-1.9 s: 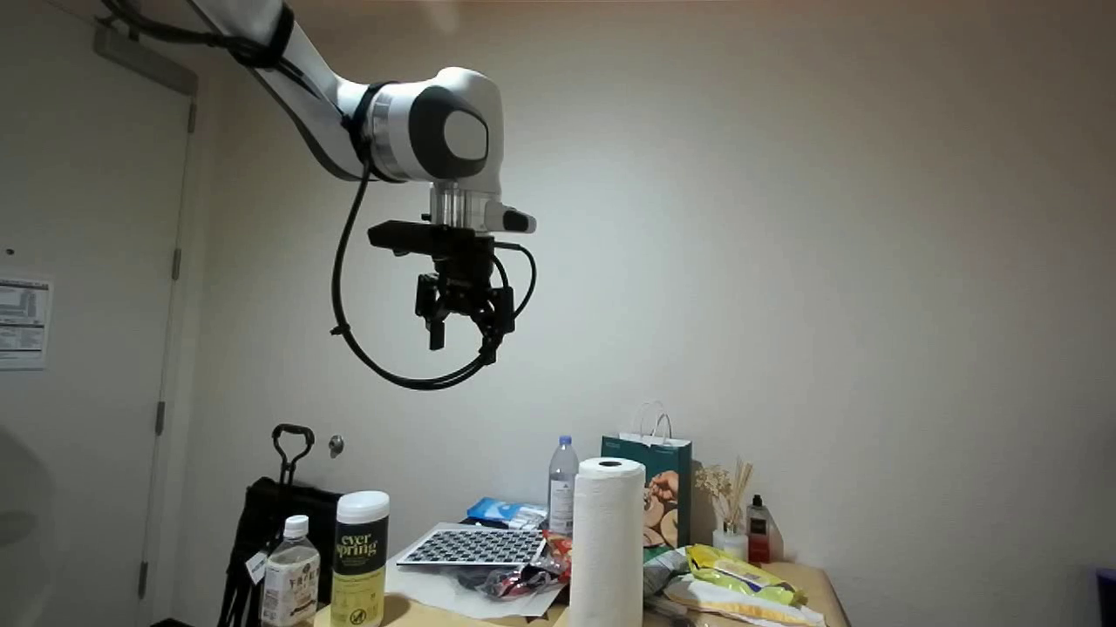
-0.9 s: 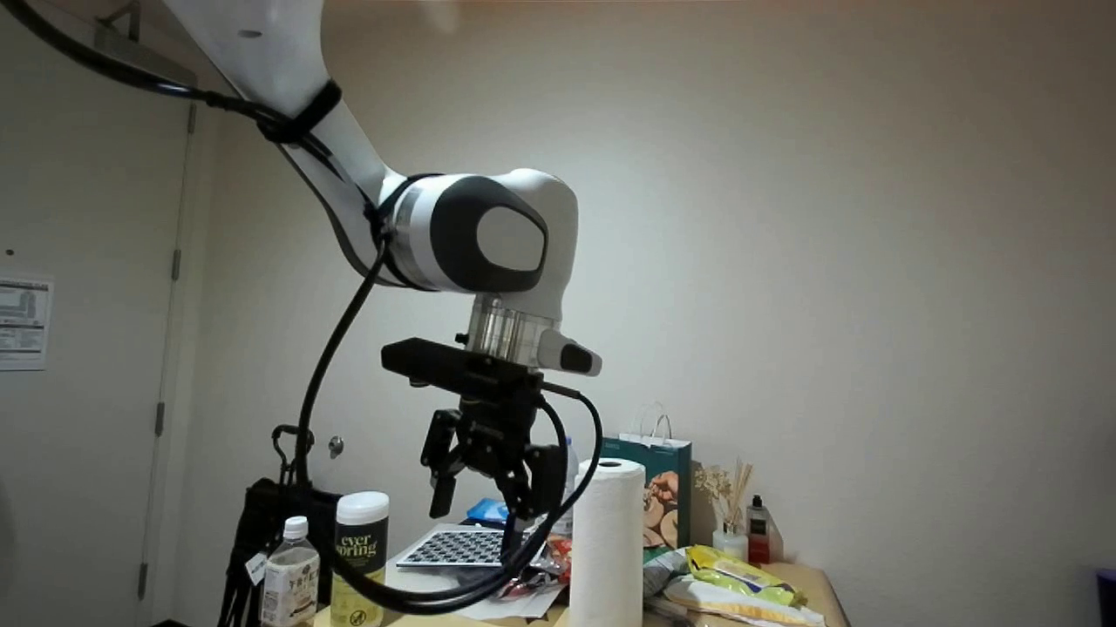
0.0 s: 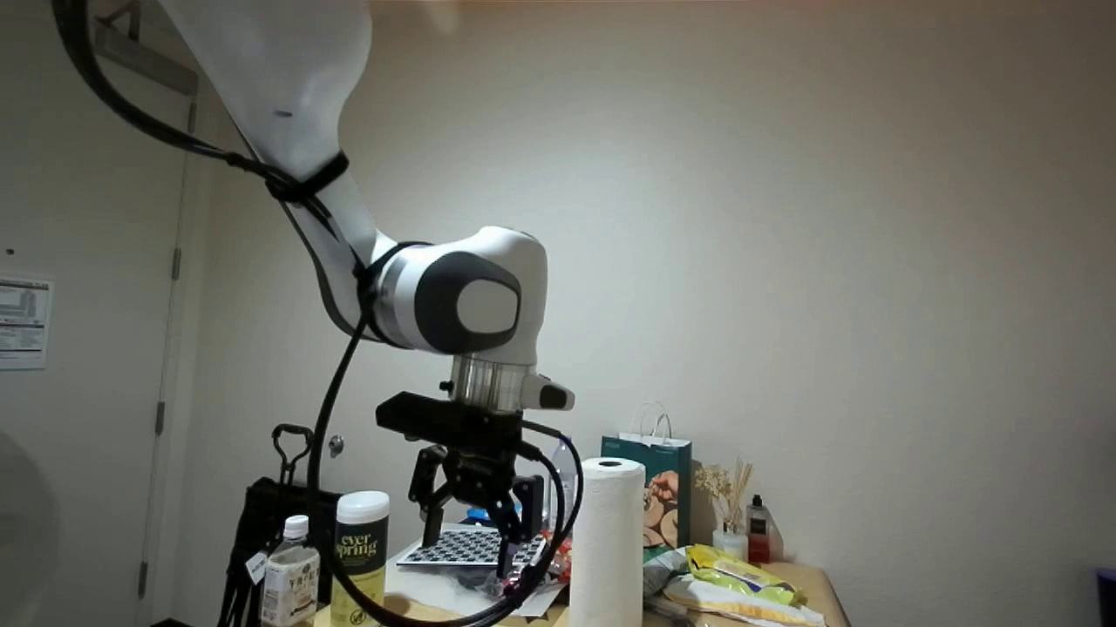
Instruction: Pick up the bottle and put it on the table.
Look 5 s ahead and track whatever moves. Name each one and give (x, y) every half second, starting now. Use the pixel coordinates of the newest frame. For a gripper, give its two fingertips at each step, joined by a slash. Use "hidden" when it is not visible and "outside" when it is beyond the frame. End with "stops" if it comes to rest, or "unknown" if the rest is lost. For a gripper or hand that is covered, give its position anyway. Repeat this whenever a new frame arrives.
gripper: (501, 573)/(434, 547) (508, 609)/(441, 586) (512, 616)/(445, 595) outside outside outside outside outside outside outside outside

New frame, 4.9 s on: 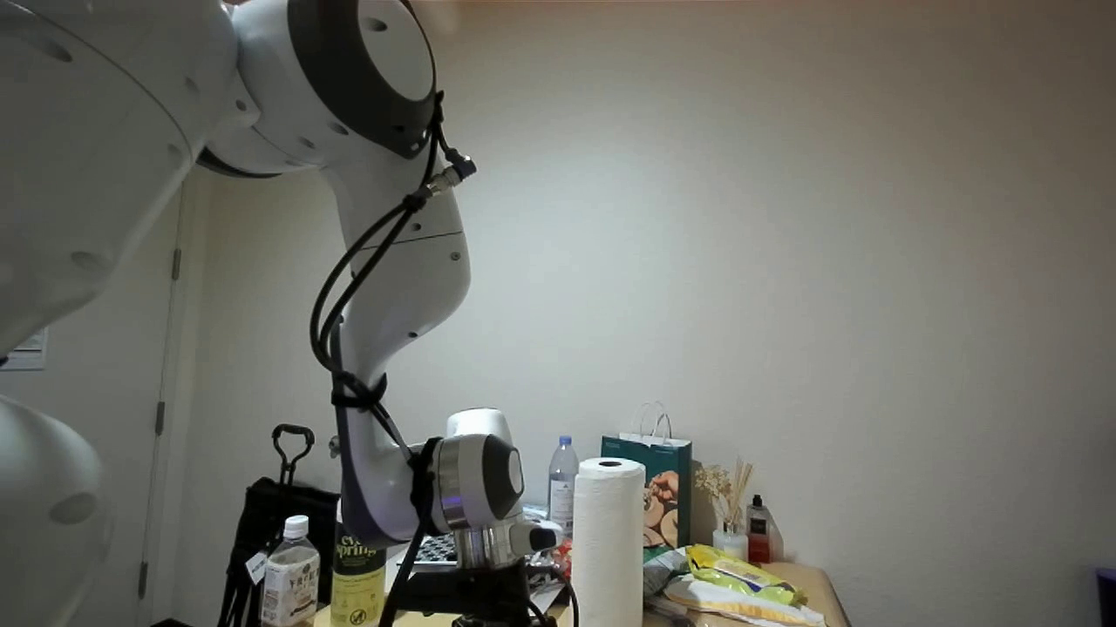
clear plastic bottle with red label: hidden hidden hidden hidden hidden hidden hidden (514, 564) (512, 558) (516, 547) (517, 540)
gripper: outside outside outside outside outside outside outside (556, 532)/(549, 531) (534, 516)/(529, 514) (545, 489)/(541, 488) (534, 487)/(531, 485)

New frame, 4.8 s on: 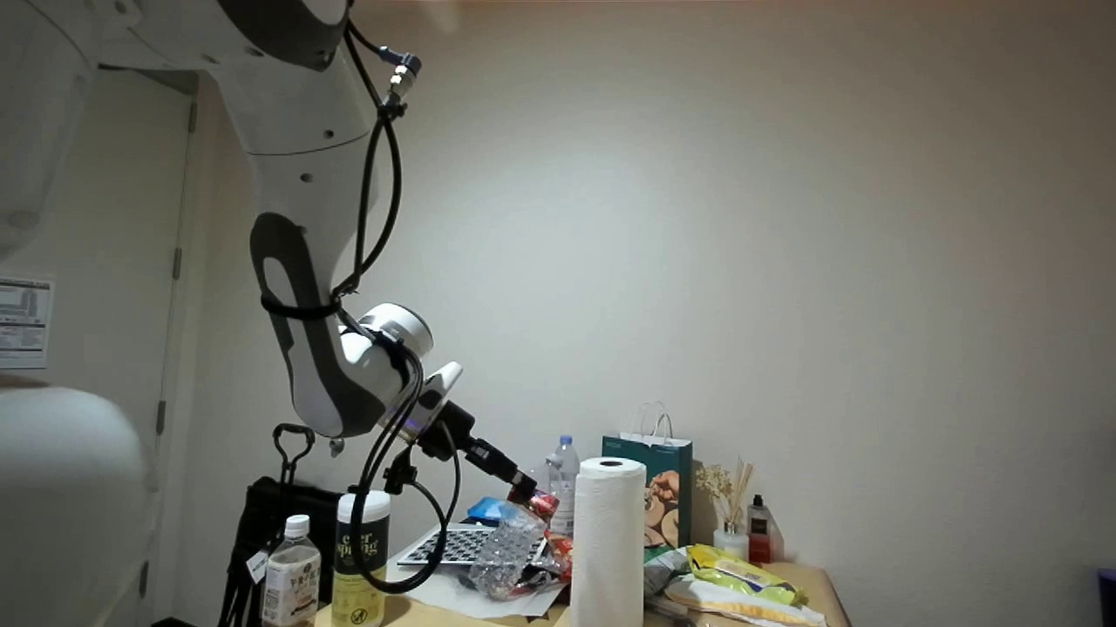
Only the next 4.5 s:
clear plastic bottle with red label: (518, 536) (517, 545) (515, 554) (515, 565) (516, 584) (519, 599) (526, 605) (513, 612) (501, 615) (497, 615)
gripper: (533, 487)/(530, 486) (538, 487)/(535, 485) (525, 490)/(525, 488) (520, 517)/(520, 515) (517, 547)/(517, 545) (521, 559)/(521, 556) (524, 573)/(526, 568) (520, 583)/(525, 567) (518, 567)/(525, 548) (512, 568)/(520, 550)

